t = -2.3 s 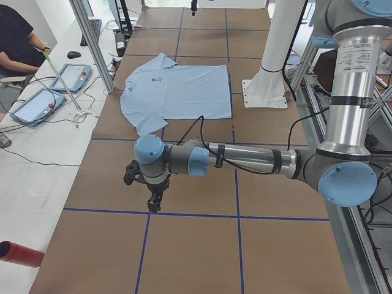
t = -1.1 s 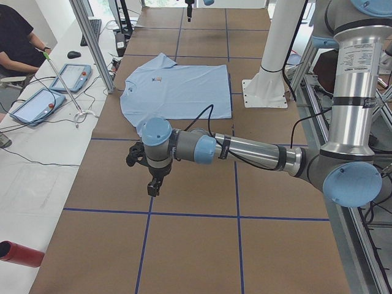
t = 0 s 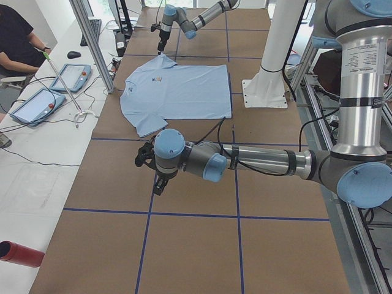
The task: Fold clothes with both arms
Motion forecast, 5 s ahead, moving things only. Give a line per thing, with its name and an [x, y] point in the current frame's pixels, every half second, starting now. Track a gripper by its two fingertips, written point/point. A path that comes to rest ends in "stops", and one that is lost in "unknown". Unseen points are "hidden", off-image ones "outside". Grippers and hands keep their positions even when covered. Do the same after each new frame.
robot's left gripper: [161, 190]/[171, 171] [162, 190]/[172, 171] [162, 190]/[172, 170] [162, 188]/[172, 169] [156, 165]/[163, 147] [146, 140]/[151, 124] [142, 135]/[144, 124] [142, 135]/[143, 127] [142, 138]/[142, 130] [142, 136]/[142, 133] [143, 136]/[143, 134]
robot's right gripper: [160, 55]/[162, 52] [161, 56]/[162, 55] [160, 63]/[160, 63] [152, 73]/[152, 73] [150, 75]/[154, 72] [168, 61]/[172, 59] [176, 54]/[180, 53] [176, 54]/[180, 53] stops

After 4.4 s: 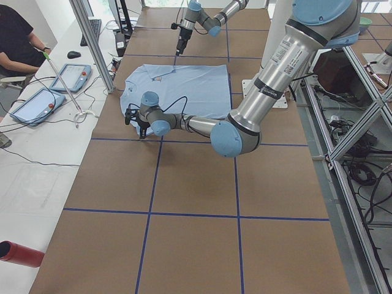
robot's left gripper: [141, 138]/[142, 132] [143, 136]/[143, 134] [143, 134]/[143, 134] [144, 118]/[144, 118] [154, 104]/[154, 104] [152, 103]/[152, 102] [154, 96]/[154, 94] [169, 94]/[168, 84] [184, 96]/[183, 84] [187, 97]/[186, 86] [187, 99]/[186, 88]
robot's right gripper: [177, 57]/[181, 55] [177, 57]/[181, 55] [177, 57]/[181, 55] [177, 57]/[181, 55] [177, 58]/[181, 56] [177, 59]/[180, 57] [177, 59]/[180, 57] [182, 60]/[187, 58] [211, 64]/[216, 60] [226, 67]/[231, 63] [223, 66]/[228, 63]

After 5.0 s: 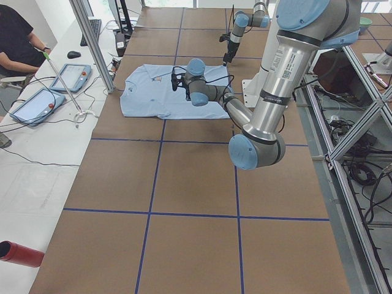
light blue T-shirt: [176, 92] [176, 92] [176, 92] [176, 92] [176, 92] [176, 92] [176, 92] [176, 92] [178, 91] [181, 90] [185, 89]
robot's left gripper: [187, 99]/[186, 88] [187, 100]/[186, 88] [187, 100]/[186, 88] [187, 100]/[186, 89] [195, 105]/[193, 94] [220, 112]/[217, 103] [229, 118]/[225, 111] [232, 119]/[230, 115] [232, 117]/[232, 117] [232, 113]/[232, 113] [242, 103]/[242, 103]
robot's right gripper: [223, 66]/[228, 63] [222, 67]/[227, 63] [222, 69]/[226, 66] [223, 66]/[224, 65] [224, 64]/[225, 64] [224, 63]/[224, 63] [224, 63]/[224, 63] [224, 63]/[224, 63] [223, 63]/[223, 63] [222, 62]/[222, 62] [231, 57]/[231, 57]

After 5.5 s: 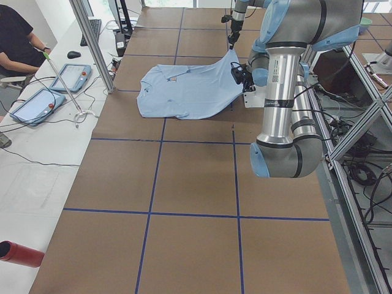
light blue T-shirt: [190, 89] [183, 90] [175, 91] [169, 92] [167, 92] [165, 90] stops
robot's left gripper: [242, 91]/[242, 91] [204, 92]/[204, 92] [165, 105]/[165, 105] [149, 113]/[149, 113] [147, 114]/[147, 114] [146, 114]/[146, 114] [146, 114]/[146, 114] [146, 115]/[146, 112] [147, 112]/[147, 109] stops
robot's right gripper: [229, 49]/[230, 49] [202, 53]/[202, 53] [172, 59]/[172, 59] [157, 63]/[157, 63] [155, 64]/[155, 64] [153, 61]/[153, 60] [153, 60]/[153, 60] [153, 60]/[154, 59] [155, 58]/[156, 56] [175, 58]/[177, 56] [181, 62]/[184, 60]

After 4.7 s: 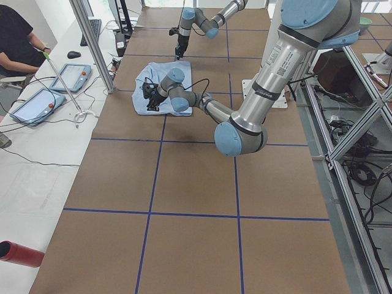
light blue T-shirt: [163, 89] [163, 89] [163, 89] [168, 86] [176, 83] [183, 79] [199, 74] [202, 74] [205, 74] stops
robot's left gripper: [148, 110]/[148, 108] [148, 111]/[148, 108] [148, 111]/[148, 108] [148, 111]/[148, 108] [148, 110]/[148, 107] [153, 104]/[153, 101] [171, 92]/[170, 88] [195, 84]/[193, 80] [210, 97]/[207, 92] [204, 100]/[202, 95] [200, 102]/[198, 97]
robot's right gripper: [178, 60]/[181, 58] [183, 63]/[186, 61] [185, 65]/[188, 62] [186, 65]/[189, 63] [188, 64]/[189, 64] [202, 54]/[203, 53] [233, 48]/[233, 48] [241, 53]/[242, 50] [214, 49]/[220, 46] [206, 50]/[212, 48] [206, 51]/[212, 48]

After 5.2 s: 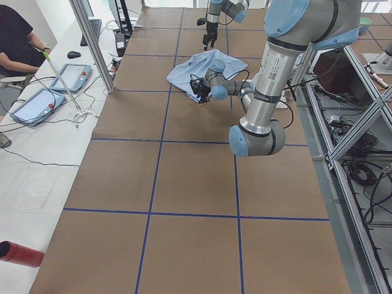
light blue T-shirt: [205, 73] [201, 77] [197, 80] [193, 84] [186, 87] [178, 91] [174, 93] stops
robot's left gripper: [200, 103]/[198, 98] [198, 102]/[198, 101] [184, 101]/[184, 101] [162, 103]/[162, 102] [136, 106]/[136, 106] [131, 105]/[131, 105] [135, 100]/[135, 97] [145, 99]/[145, 95] [151, 97]/[151, 93] stops
robot's right gripper: [206, 51]/[212, 48] [206, 51]/[212, 48] [205, 51]/[211, 48] [202, 52]/[208, 50] [199, 52]/[205, 50] [194, 54]/[201, 52] [190, 61]/[197, 58] [193, 72]/[200, 68] [199, 78]/[205, 73] [201, 79]/[207, 75] [203, 80]/[208, 76]

